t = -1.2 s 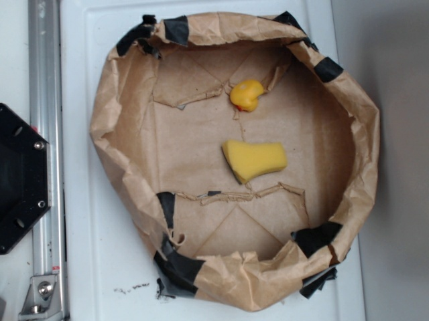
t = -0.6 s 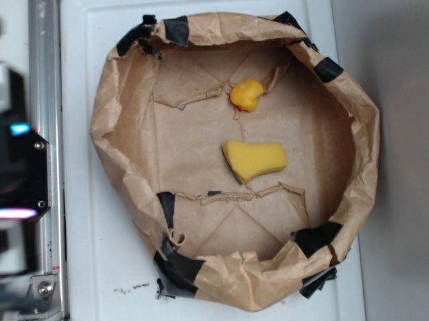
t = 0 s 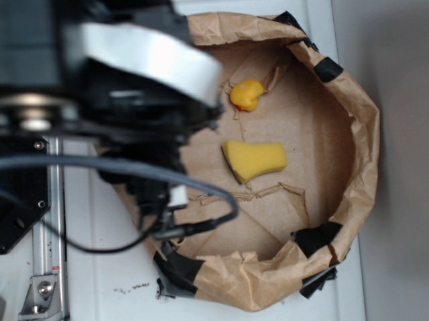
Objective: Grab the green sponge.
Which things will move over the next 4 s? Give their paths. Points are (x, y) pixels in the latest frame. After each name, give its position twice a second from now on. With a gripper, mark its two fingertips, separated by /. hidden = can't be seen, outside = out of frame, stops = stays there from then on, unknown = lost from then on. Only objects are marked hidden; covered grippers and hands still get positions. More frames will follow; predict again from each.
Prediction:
yellow sponge with green backing: (253, 160) (253, 160) (253, 160) (253, 160) (253, 158) (253, 156) (253, 155) (256, 140) (259, 127)
black robot gripper: (164, 107)/(162, 197) (180, 105)/(177, 195) (231, 115)/(231, 195) (263, 124)/(264, 195) (267, 130)/(268, 187) (270, 135)/(271, 178) (272, 140)/(274, 168) (279, 128)/(281, 151) (284, 113)/(286, 138)

